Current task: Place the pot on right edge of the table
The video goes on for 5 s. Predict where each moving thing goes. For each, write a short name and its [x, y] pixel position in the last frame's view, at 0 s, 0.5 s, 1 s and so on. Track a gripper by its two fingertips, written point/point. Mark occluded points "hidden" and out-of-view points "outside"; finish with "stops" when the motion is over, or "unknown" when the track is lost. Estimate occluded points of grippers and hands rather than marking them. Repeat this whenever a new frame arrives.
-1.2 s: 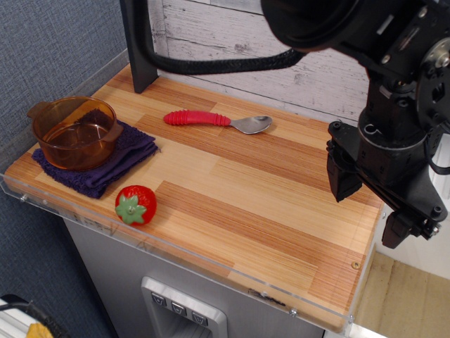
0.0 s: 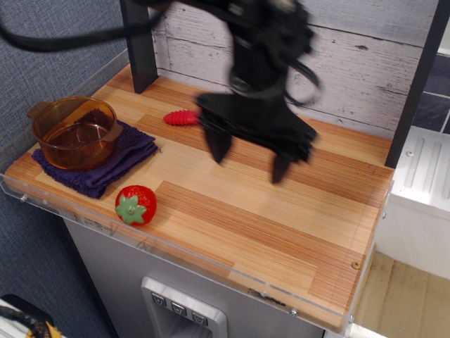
transparent orange pot: [76, 133] [76, 133] [76, 133] [76, 133] [76, 133] [75, 133] [73, 131] [69, 123] [91, 112] [155, 104] [238, 131]
black robot gripper: [219, 162]/[276, 182] [160, 146]/[220, 151] [110, 124]/[169, 122] [88, 118]/[144, 114] [83, 126]/[135, 120] [91, 137]/[135, 131] [97, 134]/[123, 131] [98, 122]/[119, 121] [124, 111]/[140, 111] [191, 110]/[203, 111] [272, 144]/[285, 146]

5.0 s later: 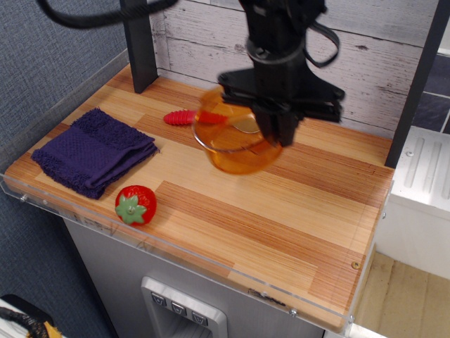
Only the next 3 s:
transparent orange pot: [238, 131] [287, 173] [308, 186] [325, 197] stops
black robot gripper: [272, 144]/[285, 146] [321, 191]/[335, 196] [338, 210]/[354, 216] [348, 220]/[371, 230] [328, 199]/[385, 220] [277, 162]/[333, 181] [213, 134]/[263, 145]

